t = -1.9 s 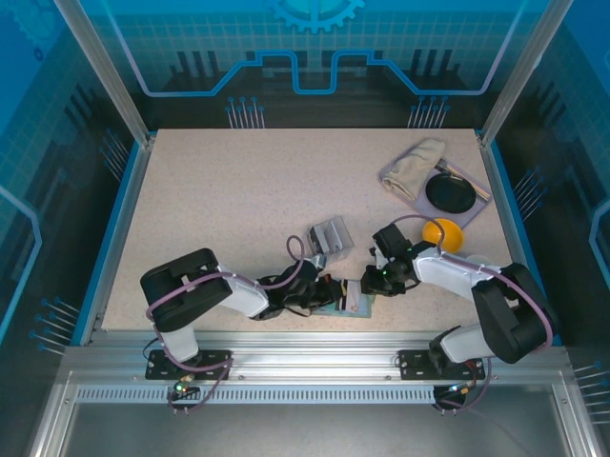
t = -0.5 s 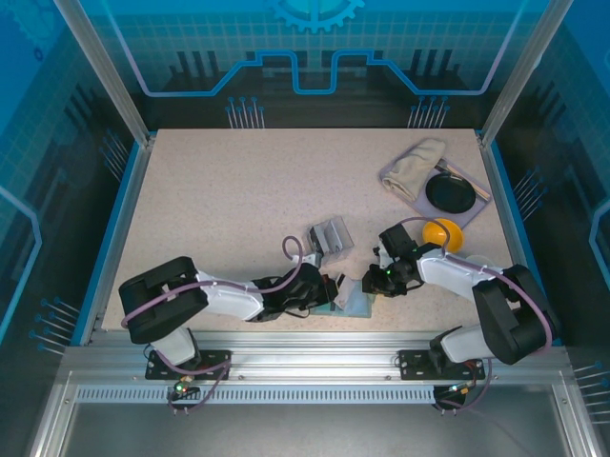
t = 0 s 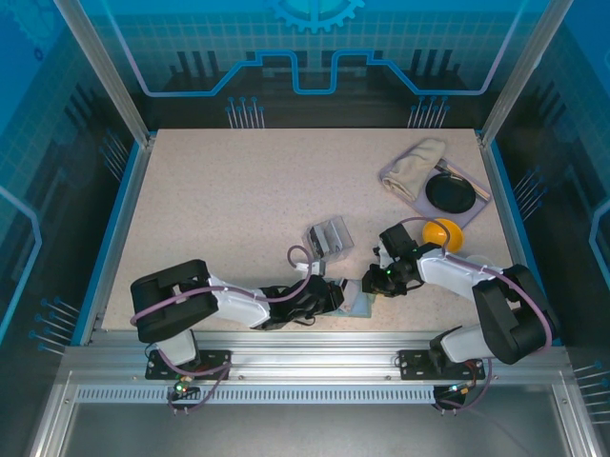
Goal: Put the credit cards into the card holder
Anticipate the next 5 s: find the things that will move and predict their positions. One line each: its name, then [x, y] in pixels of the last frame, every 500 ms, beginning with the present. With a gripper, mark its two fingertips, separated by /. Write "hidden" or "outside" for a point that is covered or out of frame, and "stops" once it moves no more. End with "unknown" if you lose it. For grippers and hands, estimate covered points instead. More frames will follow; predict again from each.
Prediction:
robot's left gripper: [337, 295]/[341, 294] [333, 296]/[338, 295] [335, 297]/[335, 297] [337, 293]/[337, 293] [339, 294]/[339, 294] [345, 298]/[347, 297] [340, 297]/[349, 295] [313, 285]/[326, 282] [306, 288]/[320, 285] [305, 294]/[320, 291] [304, 294]/[319, 291]
robot's right gripper: [364, 291]/[371, 292] [364, 291]/[371, 292] [364, 291]/[371, 292] [363, 291]/[371, 292] [363, 291]/[371, 292] [364, 291]/[370, 292] [362, 290]/[373, 291] [381, 292]/[397, 293] [387, 291]/[400, 293] [374, 297]/[396, 302] [372, 303]/[389, 306]

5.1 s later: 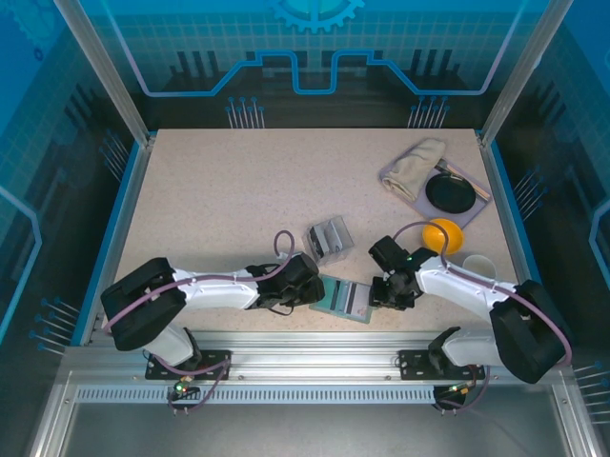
teal card holder: [341, 299] [320, 294] stops
white card with black stripe: [357, 300] [335, 293] stops
clear plastic card box: [330, 240] [330, 240] [330, 240] [330, 240] [331, 240] [331, 239] [332, 239] [333, 239] [334, 238] [336, 237] [341, 235]
robot's left gripper: [304, 294]/[318, 291] [282, 288]/[297, 282] [263, 280]/[278, 272] [263, 275]/[278, 264] stops
robot's right gripper: [376, 303]/[387, 305] [355, 287]/[356, 287] [346, 254]/[359, 251] [314, 240]/[323, 236] [316, 240]/[326, 232] [320, 238]/[330, 230] [322, 235]/[329, 229] [319, 240]/[330, 232] [323, 239]/[333, 231] [326, 237]/[334, 231] [330, 233]/[332, 231]

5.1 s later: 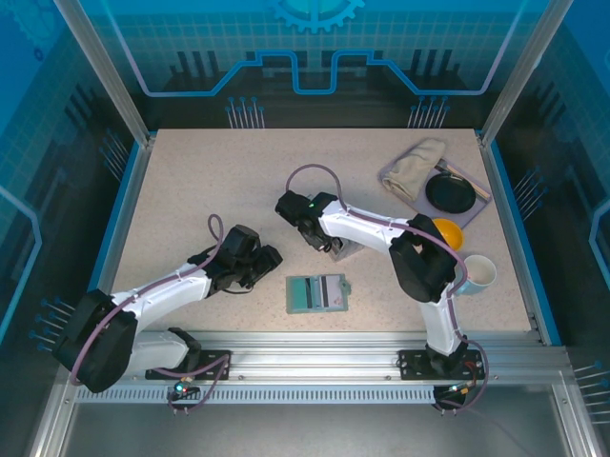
black VIP card: [325, 237] [321, 228] [321, 223] [321, 219] [321, 217] [326, 229] [335, 258] [344, 288] stops
robot's left gripper: [262, 272]/[277, 260] [266, 269]/[281, 257] [296, 240]/[306, 227] [312, 222]/[315, 217] [315, 216]/[315, 216] [316, 219]/[317, 217] [278, 263]/[293, 250] [276, 287]/[294, 277] [279, 295]/[296, 288] stops
robot's right gripper: [331, 233]/[333, 231] [331, 227]/[332, 227] [340, 221]/[340, 221] [327, 214]/[327, 215] [327, 214]/[329, 216] [328, 216]/[329, 216] [329, 263]/[330, 263] [346, 282]/[347, 282] stops

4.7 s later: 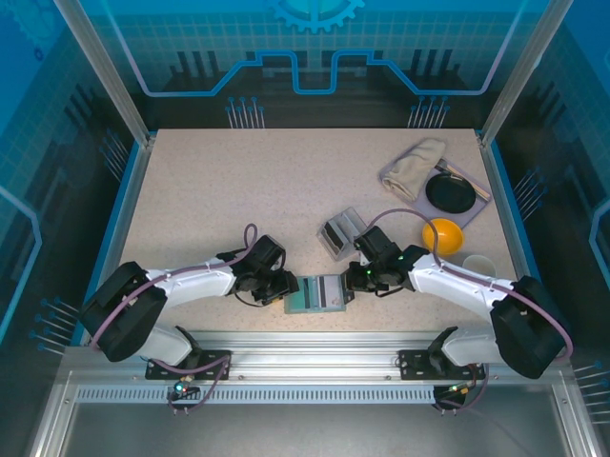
white card with black stripe: [330, 291] [329, 291] [328, 291] [327, 291] [325, 291] [324, 291] [324, 291] [329, 291] [328, 290] [324, 287] [318, 287]
black VIP card: [348, 288] [345, 288] [343, 288] [343, 288] [342, 287] [340, 286] [341, 285] [347, 287] [344, 285] [336, 277] [330, 279]
robot's right gripper: [350, 283]/[351, 283] [346, 283]/[347, 283] [348, 282]/[349, 282] [344, 283]/[346, 283] [349, 283]/[350, 283] [349, 284]/[350, 284] [344, 282]/[345, 282] [350, 284]/[351, 284] [346, 281]/[348, 281] [337, 274]/[339, 274] [330, 277]/[331, 277]

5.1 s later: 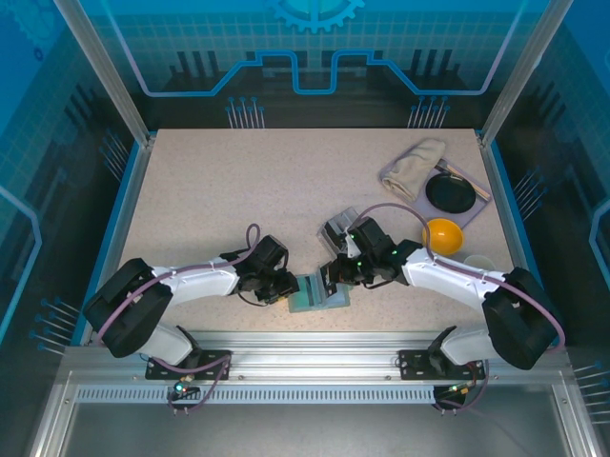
black VIP card: [329, 279] [328, 283] [332, 278] [325, 285] [321, 286] [321, 286] [321, 286] [317, 287] [314, 288] stops
robot's left gripper: [287, 295]/[295, 292] [287, 294]/[295, 290] [281, 292]/[294, 286] [285, 293]/[298, 287] [287, 293]/[295, 289] [288, 293]/[295, 289] [290, 292]/[297, 289] [289, 292]/[298, 288] [289, 292]/[298, 288] [281, 288]/[294, 282] [295, 271]/[309, 265]
robot's right gripper: [330, 277]/[332, 277] [329, 278]/[331, 279] [332, 273]/[334, 273] [328, 283]/[329, 283] [321, 283]/[323, 283] [317, 286]/[318, 286] [325, 283]/[326, 284] [313, 286]/[315, 287] [309, 286]/[312, 287] [318, 270]/[333, 271] [349, 231]/[362, 230]

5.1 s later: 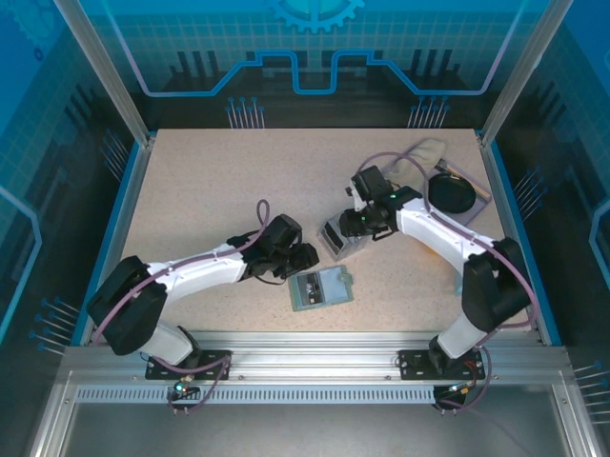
plain black card: [335, 235] [333, 234] [331, 233] [331, 231] [331, 227] [333, 222] [335, 222] [324, 225] [319, 244] [315, 277] [317, 286]
robot's left gripper: [300, 267]/[314, 261] [296, 263]/[310, 255] [294, 264]/[307, 256] [294, 264]/[307, 255] [295, 262]/[309, 254] [294, 261]/[307, 251] [310, 238]/[319, 226] [317, 227]/[320, 223] [311, 234]/[311, 234] [310, 278]/[310, 278] [313, 284]/[313, 284]
robot's right gripper: [346, 229]/[358, 227] [330, 234]/[341, 228] [336, 230]/[347, 222] [338, 228]/[346, 221] [342, 225]/[344, 224] [341, 217]/[341, 217] [339, 215]/[339, 215] [331, 217]/[331, 217] [334, 228]/[339, 231] [334, 273]/[354, 271] [339, 280]/[354, 278]

